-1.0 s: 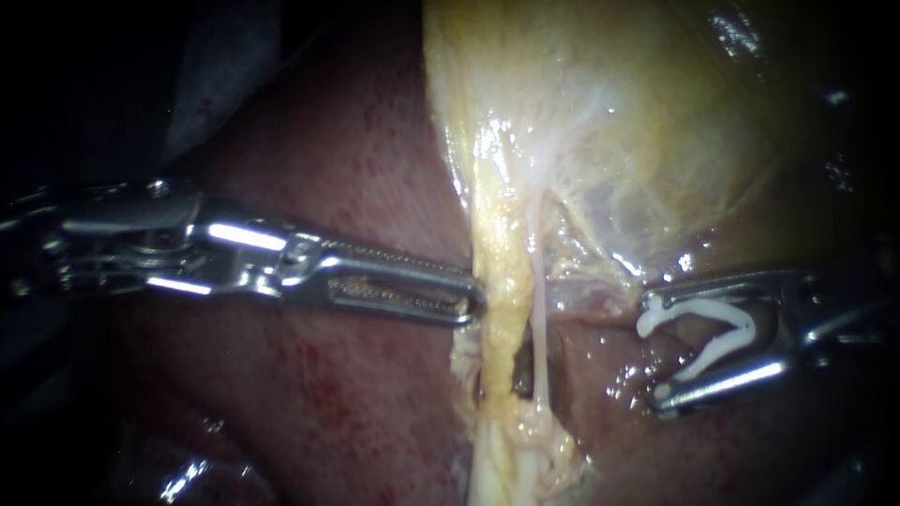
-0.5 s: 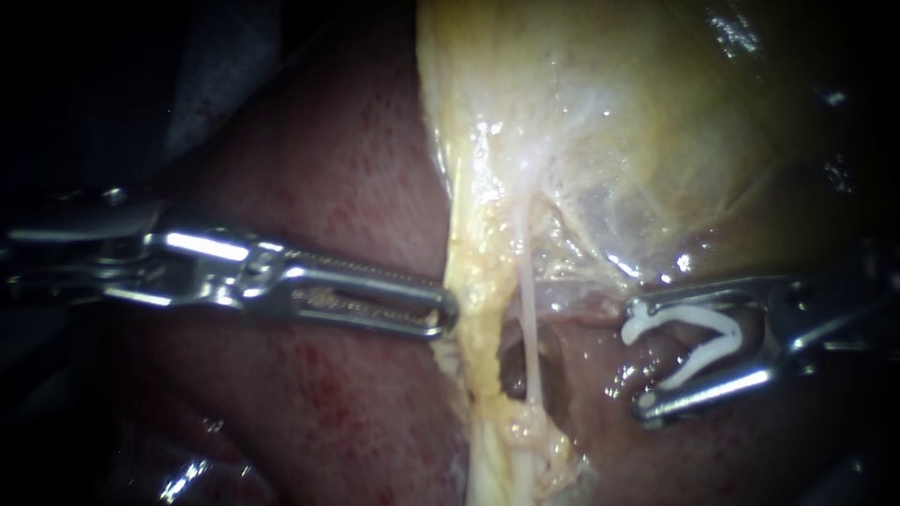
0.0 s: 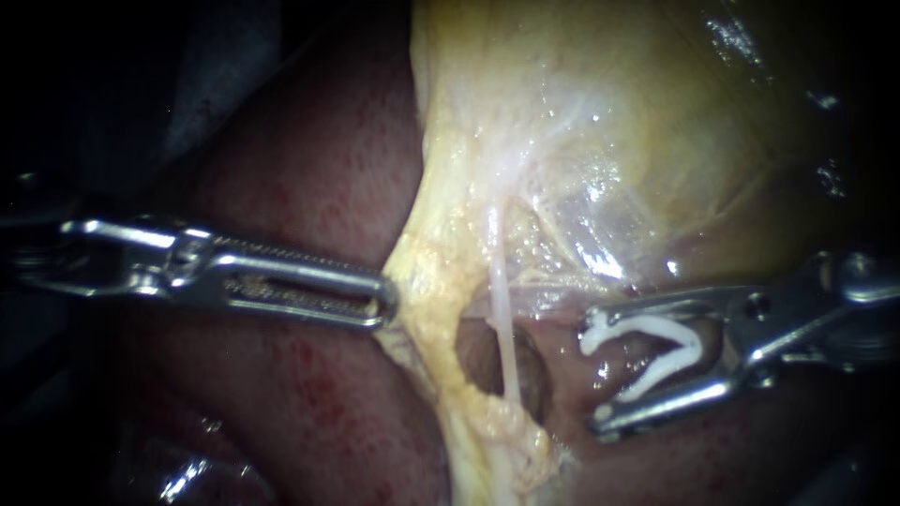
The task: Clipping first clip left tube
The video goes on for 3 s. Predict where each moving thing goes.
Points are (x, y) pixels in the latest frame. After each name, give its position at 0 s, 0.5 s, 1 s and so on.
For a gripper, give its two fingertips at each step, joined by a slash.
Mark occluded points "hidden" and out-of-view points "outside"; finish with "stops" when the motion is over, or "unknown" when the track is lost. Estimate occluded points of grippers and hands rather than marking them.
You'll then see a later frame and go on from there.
white surgical clip: (640, 358) (560, 380) (525, 382) (495, 388) (467, 409) (451, 420) (443, 423)
left gripper: (397, 295)/(391, 309) (400, 306)/(395, 320) (402, 313)/(396, 327) (402, 318)/(397, 332) stops
right gripper: (586, 319)/(593, 427) (512, 339)/(510, 443) (479, 341)/(475, 443) (452, 347)/(447, 445) (427, 378)/(422, 462) (409, 408)/(406, 460) (399, 427)/(399, 451)

